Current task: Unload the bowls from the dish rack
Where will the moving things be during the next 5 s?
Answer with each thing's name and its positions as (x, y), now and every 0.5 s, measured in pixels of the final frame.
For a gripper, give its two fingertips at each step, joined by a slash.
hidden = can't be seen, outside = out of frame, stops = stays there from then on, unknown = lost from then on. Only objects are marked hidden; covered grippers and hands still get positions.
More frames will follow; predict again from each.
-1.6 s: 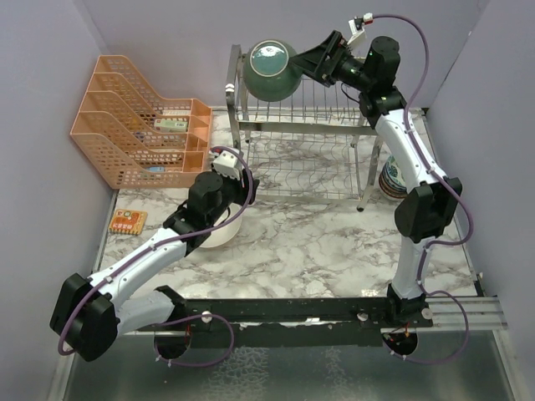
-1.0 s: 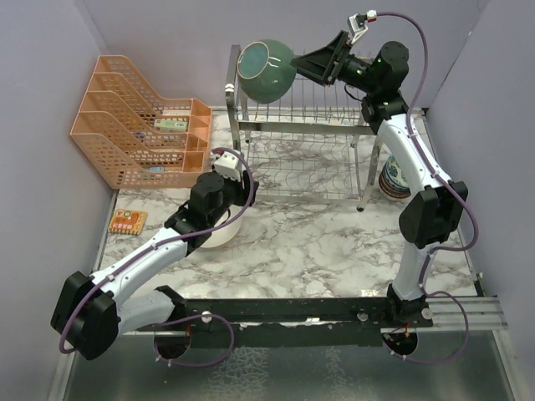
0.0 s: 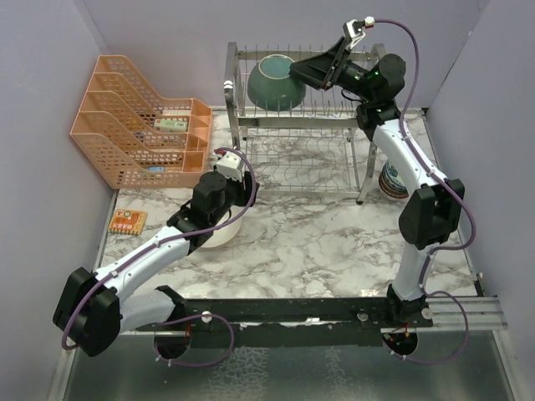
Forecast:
robot's left gripper: (243, 179)/(258, 183) (239, 171)/(257, 176) (208, 111)/(243, 111) (186, 87)/(216, 78) (177, 99)/(199, 89) (192, 98)/(214, 89) (215, 88)/(235, 82) (218, 85)/(238, 80) (221, 84)/(237, 79) (229, 83)/(239, 80) (229, 83)/(239, 80)
robot's right gripper: (289, 67)/(288, 73) (290, 59)/(302, 65) (294, 65)/(310, 73) (294, 69)/(310, 76) (296, 64)/(312, 72) (292, 79)/(306, 89) (290, 79)/(305, 89) (286, 79)/(296, 88) (286, 70)/(293, 82) (284, 75)/(298, 86) (284, 83)/(299, 91)

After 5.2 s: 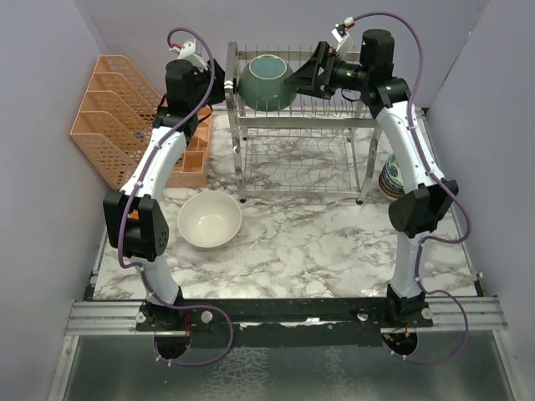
green bowl: (267, 83) (267, 83) (265, 83) (261, 84) (258, 86) (259, 87) (259, 87) (258, 87) (257, 87) (258, 87) (262, 88)
robot's left gripper: (229, 83)/(239, 80) (229, 85)/(239, 82) (227, 86)/(238, 83) (221, 86)/(231, 83) (227, 86)/(232, 83) (235, 90)/(238, 86) (243, 90)/(242, 86) (245, 90)/(243, 85) (245, 89)/(243, 84) (246, 89)/(244, 85) (244, 95)/(245, 91)
robot's right gripper: (282, 85)/(294, 93) (283, 82)/(295, 92) (280, 76)/(293, 89) (277, 68)/(283, 81) (277, 70)/(282, 83) (279, 74)/(284, 85) (277, 75)/(283, 86) (271, 81)/(284, 88) (274, 74)/(281, 82) (271, 67)/(281, 77) (271, 82)/(289, 92)

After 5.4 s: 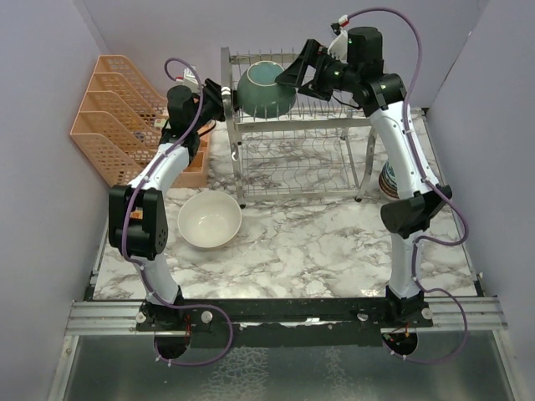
robot's right gripper: (276, 83)/(296, 93) (281, 88)/(296, 98) (278, 89)/(284, 103) (277, 86)/(293, 99) (279, 81)/(299, 95) (278, 79)/(294, 96) (280, 77)/(294, 92) (281, 87)/(296, 101) (278, 92)/(290, 108) (278, 80)/(293, 95) (280, 85)/(299, 97)

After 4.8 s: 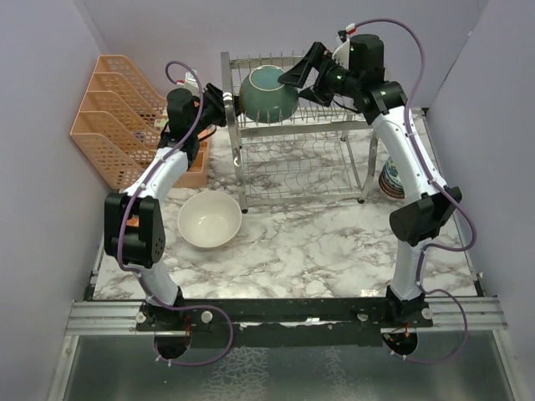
green bowl: (268, 94) (265, 94) (262, 94) (258, 94) (259, 91) (260, 88) (264, 81) (266, 82) (268, 84) (266, 84) (261, 80)
robot's left gripper: (249, 101)/(250, 97) (249, 101)/(250, 97) (247, 105)/(248, 101) (244, 100)/(245, 99) (245, 94)/(245, 93) (244, 90)/(244, 90) (249, 79)/(248, 79) (252, 77)/(251, 77) (252, 83)/(251, 82) (251, 84)/(251, 83) (246, 82)/(246, 81)
robot's right gripper: (279, 84)/(296, 98) (279, 88)/(298, 100) (275, 92)/(288, 103) (276, 95)/(282, 110) (276, 95)/(277, 109) (273, 99)/(278, 110) (270, 97)/(284, 105) (277, 89)/(298, 98) (279, 86)/(299, 101) (275, 88)/(293, 104) (271, 76)/(287, 89)

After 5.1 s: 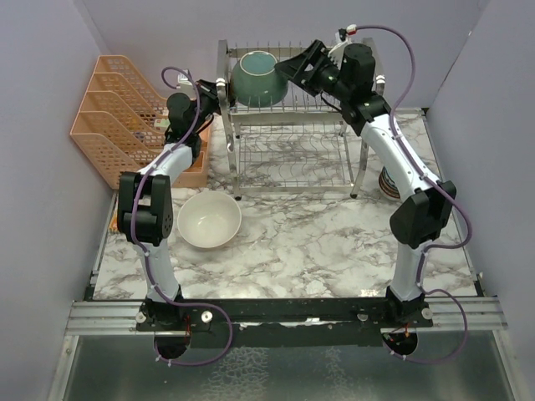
green bowl: (259, 79) (261, 79) (261, 80) (261, 81) (259, 81) (255, 81) (256, 82) (254, 82) (252, 82) (249, 82) (244, 80)
metal dish rack: (296, 120) (297, 120) (297, 119) (297, 119) (296, 119) (292, 120) (292, 121) (291, 121) (289, 122) (286, 122) (282, 120)
robot's left gripper: (245, 81)/(244, 81) (246, 81)/(246, 80) (247, 81)/(246, 80) (245, 82)/(245, 81) (244, 82)/(244, 81) (240, 81)/(240, 80) (241, 81)/(241, 80) (242, 82)/(241, 82) (240, 83)/(240, 82) (236, 81)/(236, 81) (233, 80)/(233, 80)
robot's right gripper: (274, 72)/(285, 81) (290, 79)/(293, 81) (290, 87)/(291, 87) (289, 90)/(289, 90) (285, 90)/(285, 90) (282, 88)/(282, 88) (284, 91)/(284, 91) (282, 92)/(282, 92) (278, 91)/(278, 91) (273, 91)/(273, 91) (269, 88)/(269, 88)

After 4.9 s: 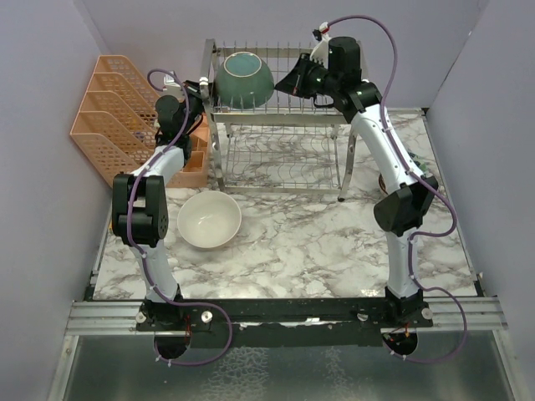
green bowl: (244, 80) (244, 79) (244, 77) (245, 76) (246, 74) (247, 72) (246, 70) stops
robot's right gripper: (270, 88)/(270, 88) (270, 87)/(270, 87) (271, 85)/(271, 85) (271, 84)/(272, 85) (268, 82)/(271, 84) (268, 77)/(271, 82) stops

